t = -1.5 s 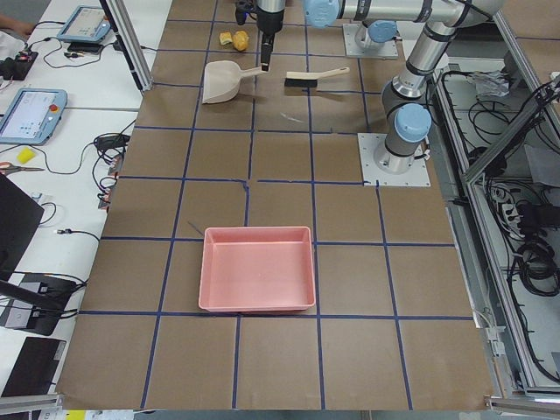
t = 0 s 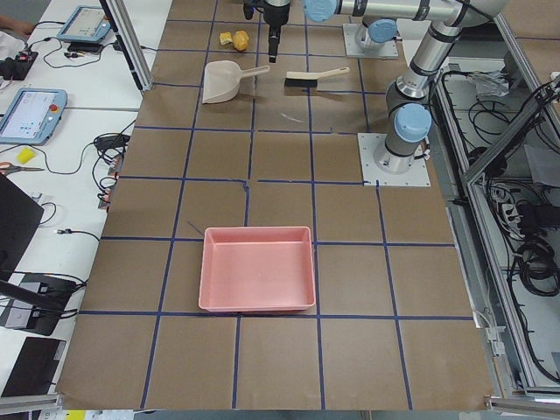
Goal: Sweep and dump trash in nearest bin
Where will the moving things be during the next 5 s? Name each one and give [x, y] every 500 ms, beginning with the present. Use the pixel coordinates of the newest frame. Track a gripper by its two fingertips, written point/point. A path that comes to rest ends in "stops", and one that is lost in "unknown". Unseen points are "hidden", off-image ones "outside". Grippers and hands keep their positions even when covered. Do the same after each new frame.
robot's left gripper: [272, 64]/[274, 46] [284, 57]/[287, 40] [300, 60]/[303, 44] [308, 69]/[310, 54] [312, 72]/[311, 58] [315, 74]/[314, 60] [323, 79]/[322, 65] [327, 82]/[326, 68] [332, 79]/[330, 66] stops

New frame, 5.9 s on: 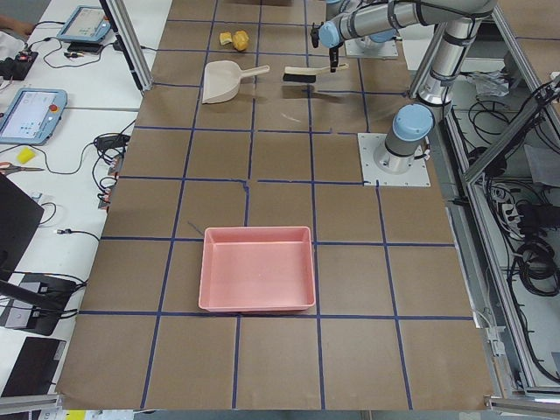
beige hand brush with black bristles: [310, 73] [298, 68] [287, 63] [275, 58] [261, 80] stops
beige dustpan: [227, 81] [227, 81] [227, 81] [227, 81] [227, 81] [227, 81] [227, 81] [226, 80] [225, 79] [223, 77] [216, 51]
robot's left gripper: [333, 73]/[332, 69] [337, 62]/[337, 58] [334, 52]/[335, 48] [302, 62]/[304, 58] [287, 86]/[289, 81] [287, 87]/[289, 82] [289, 86]/[291, 81] stops
robot's right gripper: outside outside outside [250, 38]/[250, 27] [249, 69]/[248, 56] [260, 78]/[258, 66] [257, 77]/[256, 66] [258, 78]/[257, 69] [257, 77]/[257, 73] [255, 74]/[255, 70] [248, 43]/[247, 39]

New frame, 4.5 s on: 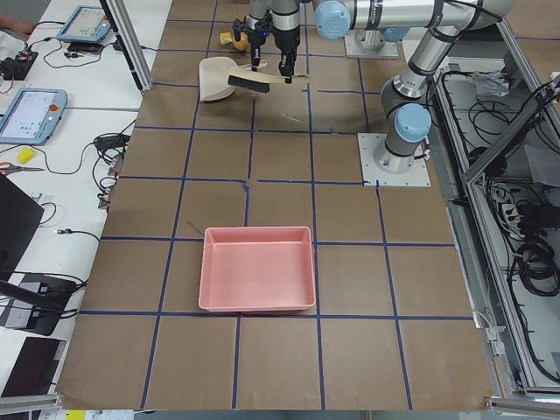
beige hand brush with black bristles: [260, 80] [260, 78] [252, 69] [243, 59] [246, 55] [249, 51] [253, 47] [250, 47] [248, 46] [247, 44] [246, 40]
beige dustpan: [223, 77] [215, 49] [220, 28] [226, 8] [229, 10] [233, 11] [237, 13] [238, 15] [238, 17] stops
robot's left gripper: [289, 84]/[291, 79] [289, 83]/[290, 78] [287, 83]/[289, 78] [272, 65]/[273, 60] [258, 41]/[259, 37] [268, 39]/[268, 36] [275, 47]/[275, 44] [272, 50]/[271, 46] [270, 45]/[270, 42] [270, 45]/[269, 42] [266, 42]/[266, 39]
robot's right gripper: [255, 73]/[254, 69] [248, 40]/[246, 36] [249, 2]/outside outside outside outside outside outside outside stops

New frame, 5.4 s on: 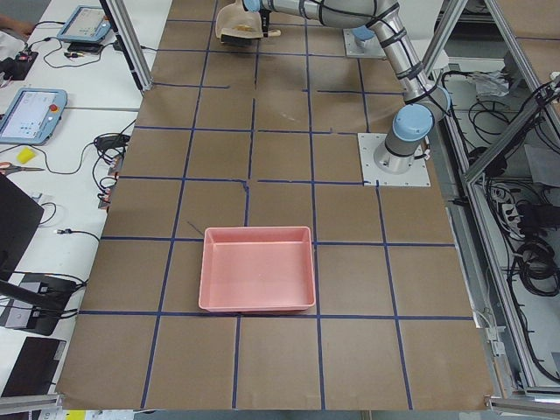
beige hand brush with black bristles: [245, 37] [248, 27] [252, 18] [255, 8] [247, 18] [239, 27] [245, 39] [267, 52] [288, 64] [303, 74] [309, 77]
beige dustpan: [238, 21] [238, 21] [238, 22] [238, 22] [233, 14] [228, 6] hidden hidden hidden hidden hidden
small yellow sponge piece: [222, 32] [222, 32] [221, 31] [220, 31] [216, 18] [212, 6] hidden hidden hidden hidden hidden
orange potato-like lump: [243, 31] [243, 29] [243, 27] [242, 25] [238, 15] [234, 6] hidden hidden hidden hidden hidden
robot's left gripper: [266, 38]/[266, 35] [269, 33]/[269, 29] [271, 23]/[272, 20] [275, 16]/[277, 13] [269, 21]/[271, 18] [258, 30]/[260, 27] [264, 43]/[265, 40] [293, 59]/[293, 56] [316, 66]/[315, 62] [326, 71]/[326, 67] [335, 78]/[334, 74]

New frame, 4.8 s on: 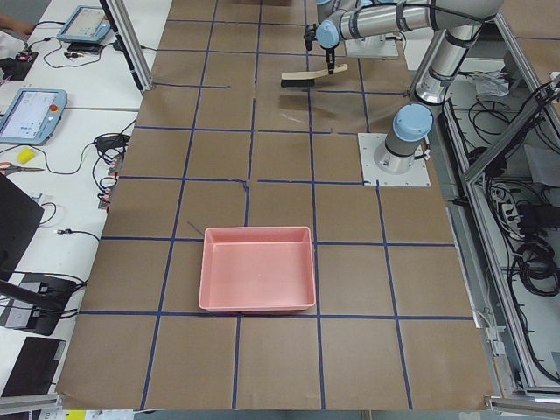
beige hand brush with black bristles: [308, 77] [312, 78] [315, 79] stops
beige dustpan: hidden hidden hidden hidden hidden hidden hidden hidden hidden [216, 18] [213, 40]
robot's right gripper: outside outside outside outside outside outside outside outside outside [246, 13]/[246, 9] [242, 36]/[242, 32]

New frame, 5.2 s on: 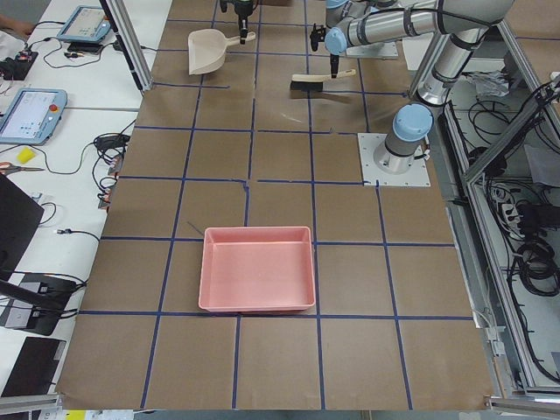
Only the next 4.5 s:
beige dustpan: [212, 50] [215, 72] [219, 82] [222, 82] stops
robot's left gripper: [334, 78]/[334, 64] [327, 66]/[329, 51] [314, 65]/[318, 50] [303, 65]/[307, 51] [291, 77]/[293, 61] [271, 88]/[274, 71] [260, 90]/[264, 73] [253, 83]/[258, 66] [252, 78]/[257, 61] [254, 70]/[261, 54]
robot's right gripper: [243, 45]/[243, 41] [246, 68]/[245, 63] [250, 75]/[249, 70] [253, 75]/[253, 71] [255, 76]/[255, 72] [255, 78]/[255, 73] [255, 79]/[255, 73] [250, 70]/[251, 58] [251, 13]/[252, 1] outside

